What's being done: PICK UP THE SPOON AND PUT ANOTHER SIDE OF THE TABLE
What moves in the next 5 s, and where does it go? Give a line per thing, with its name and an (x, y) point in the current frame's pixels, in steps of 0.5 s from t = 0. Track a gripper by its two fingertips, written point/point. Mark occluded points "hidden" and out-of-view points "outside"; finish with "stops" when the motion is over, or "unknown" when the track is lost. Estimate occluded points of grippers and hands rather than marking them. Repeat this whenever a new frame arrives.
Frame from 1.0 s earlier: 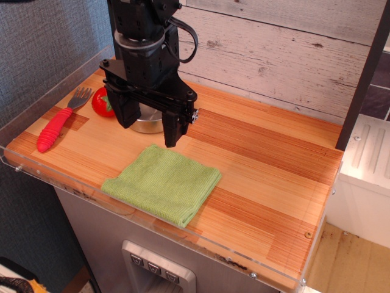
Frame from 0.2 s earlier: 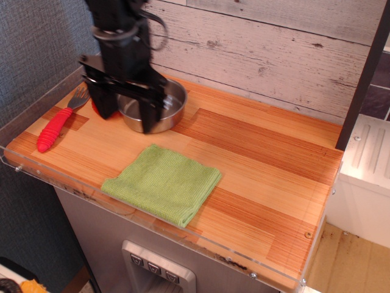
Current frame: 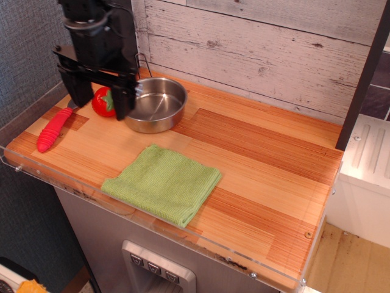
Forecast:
red-handled fork: (62, 120) (62, 120) (62, 120) (63, 120) (68, 122) (64, 118) (73, 106) (130, 99) (243, 136) (283, 167) (275, 173)
red toy strawberry: (105, 102) (105, 102) (105, 102) (105, 102) (105, 104) (102, 103) (95, 114) (82, 144) (73, 161) (52, 153) (52, 153)
black robot gripper: (82, 107)/(121, 120) (49, 111)/(85, 123) (38, 117)/(73, 128) (36, 130)/(70, 140) (44, 136)/(71, 145) (41, 130)/(62, 138) (50, 118)/(73, 126) (106, 114)/(133, 122) (216, 153)/(246, 162) (257, 186)/(287, 195) (247, 189)/(278, 198)

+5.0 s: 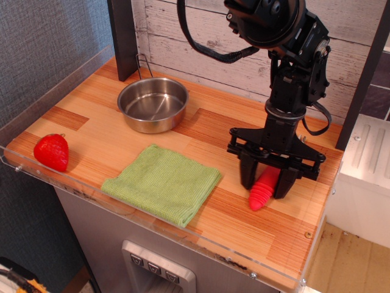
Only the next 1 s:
black robot gripper: (247, 189)/(278, 198) (228, 159)/(281, 172) (168, 108)/(216, 121)

